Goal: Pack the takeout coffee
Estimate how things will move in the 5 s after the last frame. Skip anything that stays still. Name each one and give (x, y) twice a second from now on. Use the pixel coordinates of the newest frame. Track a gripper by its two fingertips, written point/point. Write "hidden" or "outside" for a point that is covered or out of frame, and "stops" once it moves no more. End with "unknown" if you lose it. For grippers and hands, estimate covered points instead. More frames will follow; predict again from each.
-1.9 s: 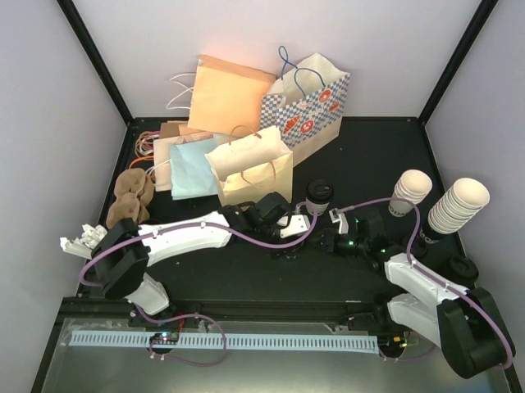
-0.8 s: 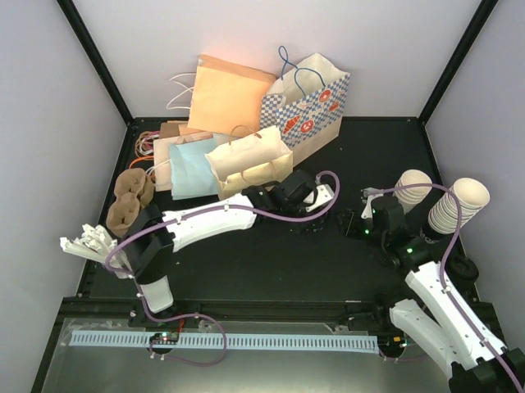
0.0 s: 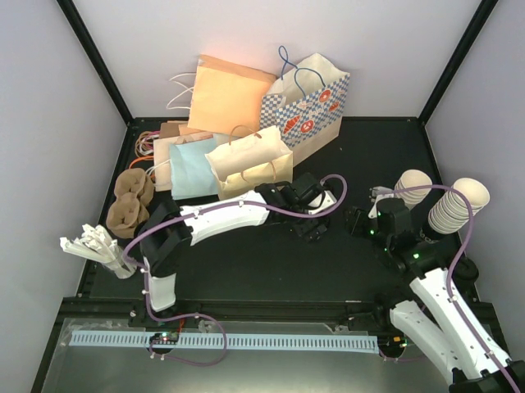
white coffee cup with black lid: hidden (318, 197) (318, 197) (318, 197) (318, 197) (318, 197) (318, 195) (318, 193) (321, 165) (317, 145) (300, 142)
robot's left gripper: (305, 208)/(321, 234) (295, 192)/(315, 219) (216, 135)/(249, 155) (186, 140)/(220, 150) (192, 143)/(224, 153) (193, 143)/(225, 153) (193, 144)/(225, 153) (194, 143)/(226, 154) (212, 132)/(237, 150) (231, 131)/(241, 141) (240, 147)/(241, 147)
robot's right gripper: (344, 210)/(361, 213) (333, 196)/(363, 200) (314, 183)/(345, 185) (306, 183)/(335, 182) (306, 189)/(333, 186) (308, 189)/(333, 186) (308, 189)/(333, 186) (309, 185)/(332, 182) (318, 154)/(345, 150) (320, 143)/(347, 137) (305, 142)/(327, 133)

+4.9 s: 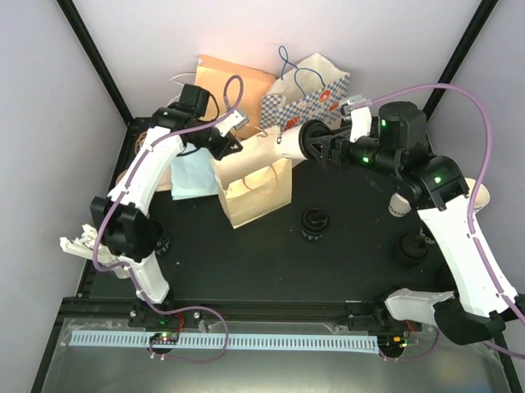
cream paper bag with handles: (253, 178) (254, 176) (249, 195) (249, 197) (247, 205) (246, 205) (250, 219) (252, 229) stops
white coffee cup with black lid: (302, 142) (284, 147) (279, 184) (262, 195) (258, 189) (259, 203) (265, 218) (269, 227) hidden (267, 229) (269, 234)
brown pulp cup carrier: hidden (252, 186) (248, 204) (245, 208) (244, 217) (244, 216) (248, 226) (249, 233) (246, 233) (248, 229) (252, 228)
robot's left gripper: (240, 148)/(241, 149) (240, 152)/(240, 152) (235, 170)/(235, 171) (233, 173)/(234, 174) (235, 179)/(236, 179) (235, 178)/(235, 178) (236, 190)/(236, 190) (240, 209)/(240, 209) (230, 194)/(231, 195) (236, 194)/(237, 196) (239, 205)/(240, 207)
robot's right gripper: (307, 143)/(330, 133) (291, 147)/(311, 136) (285, 188)/(303, 171) (263, 201)/(280, 181) (254, 198)/(272, 177) (255, 210)/(272, 190) (258, 228)/(274, 209) (260, 231)/(277, 213) (248, 237)/(265, 218) (245, 241)/(259, 219) (246, 249)/(253, 226)

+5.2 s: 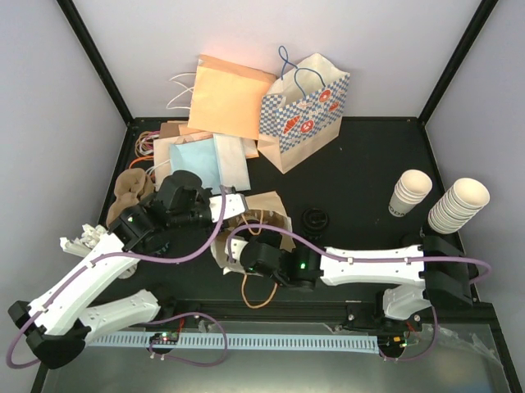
cream paper bag with handles: (252, 233) (252, 235) (253, 237) (256, 237) (257, 239) stops
robot's left gripper: (239, 209)/(240, 211) (239, 220)/(240, 222) (242, 221)/(243, 223) (244, 227)/(245, 229) (247, 229)/(248, 232) (242, 204)/(251, 233) (208, 160)/(233, 168) (229, 173)/(242, 171) (250, 187)/(255, 186) (253, 197)/(258, 196) (255, 203)/(260, 203)
robot's right gripper: (247, 249)/(253, 225) (255, 249)/(257, 225) (266, 249)/(266, 226) (267, 245)/(267, 223) (270, 251)/(271, 230) (269, 251)/(269, 231) (269, 250)/(269, 230) (270, 250)/(268, 230) (269, 250)/(267, 231) (268, 248)/(265, 229) (268, 245)/(265, 226)

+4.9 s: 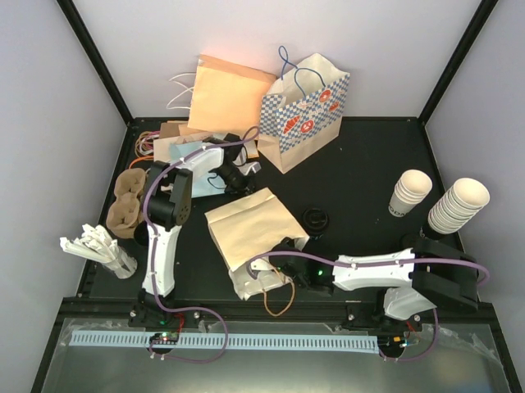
cream paper bag with handles: (256, 242) (256, 242) (258, 242) (257, 240) (256, 239) (256, 237) (256, 236) (256, 234) stops
robot's right gripper: (268, 245)/(265, 226) (265, 244)/(263, 225) (265, 241)/(263, 221) (265, 238)/(263, 217) (263, 237)/(261, 216) (265, 236)/(263, 215) (268, 235)/(266, 214) (272, 235)/(270, 214) stops

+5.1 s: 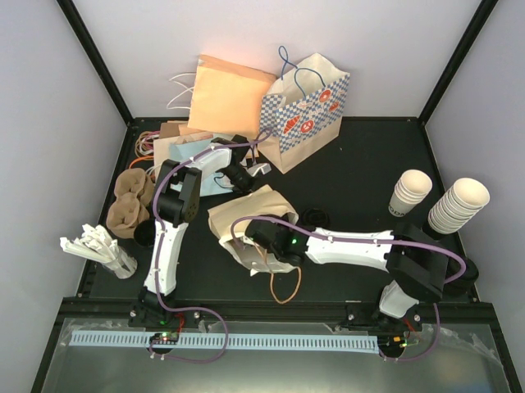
robot's left gripper: (264, 204)/(266, 204) (262, 205)/(267, 205) (262, 206)/(267, 206) (264, 210)/(270, 210) (261, 212)/(274, 211) (251, 196)/(271, 195) (210, 149)/(238, 154) (189, 159)/(217, 171) (210, 191)/(222, 207) (223, 195)/(230, 209) (233, 203)/(233, 203)
robot's right gripper: (273, 232)/(272, 211) (281, 233)/(279, 208) (279, 233)/(276, 209) (277, 236)/(274, 205) (276, 246)/(272, 212) (280, 256)/(275, 222) (270, 244)/(268, 208) (267, 248)/(264, 212) (266, 255)/(263, 221) (265, 254)/(263, 220) (263, 251)/(261, 216)

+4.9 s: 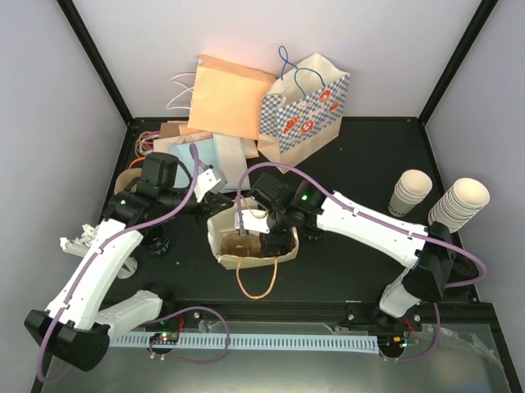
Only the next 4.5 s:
cream paper bag with handles: (253, 232) (253, 233) (249, 226) (244, 218) (244, 213) (244, 213) (245, 213) (244, 213) (238, 207) (236, 209)
white coffee cup with black lid: (276, 242) (271, 239) (267, 232) (262, 222) (260, 216) (259, 215) (260, 215) (259, 214) (253, 209) (253, 210)
black coffee cup with black lid: (314, 223) (314, 223) (314, 223) (314, 223) (314, 223) (314, 223) (314, 223) (314, 222) (315, 217) (321, 210)
brown pulp cup carrier: (249, 244) (249, 247) (245, 241) (242, 231) (239, 225) (239, 225) (239, 225) (239, 225) hidden hidden
robot's left gripper: (233, 204)/(233, 204) (230, 199)/(231, 199) (226, 195)/(226, 195) (223, 190)/(223, 190) (221, 187)/(221, 187) (220, 188)/(220, 188) (220, 188)/(220, 188) (219, 188)/(220, 188) (208, 178)/(225, 195) (220, 148)/(238, 176)
robot's right gripper: (264, 252)/(262, 217) (259, 237)/(261, 199) (270, 199)/(290, 161) (305, 204)/(336, 186) (306, 220)/(335, 211) (303, 222)/(330, 214) (304, 222)/(328, 215) (302, 221)/(327, 214) (304, 216)/(329, 209) (311, 208)/(336, 202)

